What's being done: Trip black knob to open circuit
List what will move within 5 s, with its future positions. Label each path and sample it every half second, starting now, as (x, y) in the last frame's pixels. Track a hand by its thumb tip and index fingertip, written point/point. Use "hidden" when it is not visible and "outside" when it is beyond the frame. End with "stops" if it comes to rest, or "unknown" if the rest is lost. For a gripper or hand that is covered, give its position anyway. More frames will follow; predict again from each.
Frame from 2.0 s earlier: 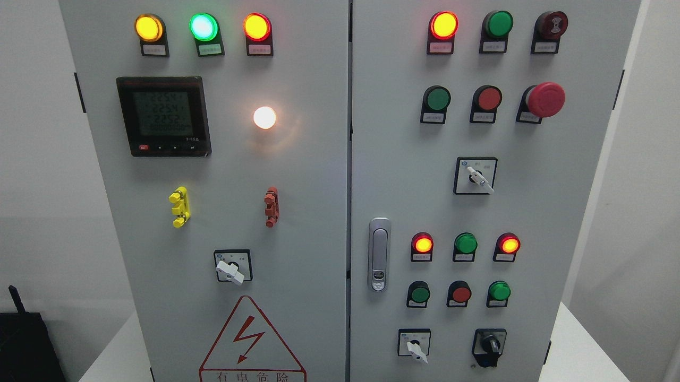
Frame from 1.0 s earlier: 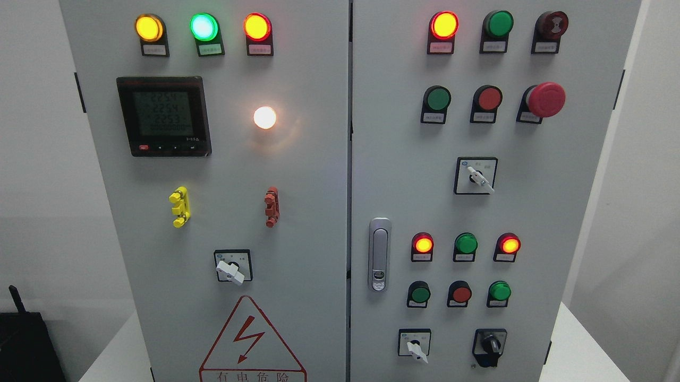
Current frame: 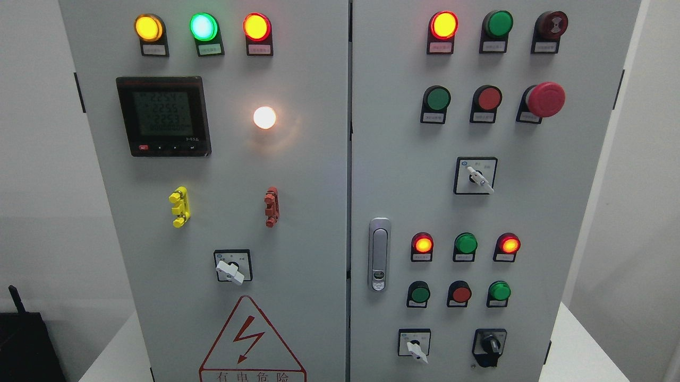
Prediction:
robot hand: outside outside outside outside outside outside outside outside (508, 381)/(513, 380) (505, 381)/(511, 373) (499, 381)/(505, 367)

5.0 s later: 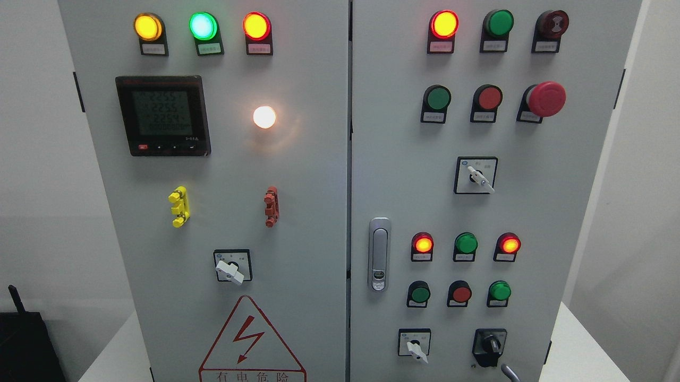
robot hand: (498, 381)/(505, 367) (494, 381)/(501, 363) (491, 381)/(499, 362) (490, 381)/(497, 360) (489, 381)/(495, 359) (487, 381)/(494, 360) stops

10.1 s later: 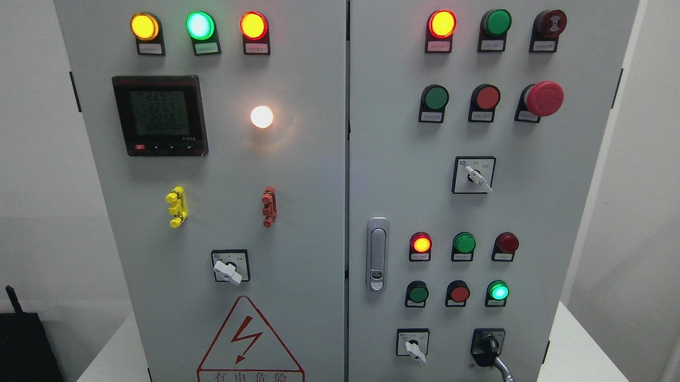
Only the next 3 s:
robot hand: (491, 381)/(496, 359) (495, 381)/(499, 359) (503, 381)/(508, 362) (509, 381)/(514, 365) outside outside outside

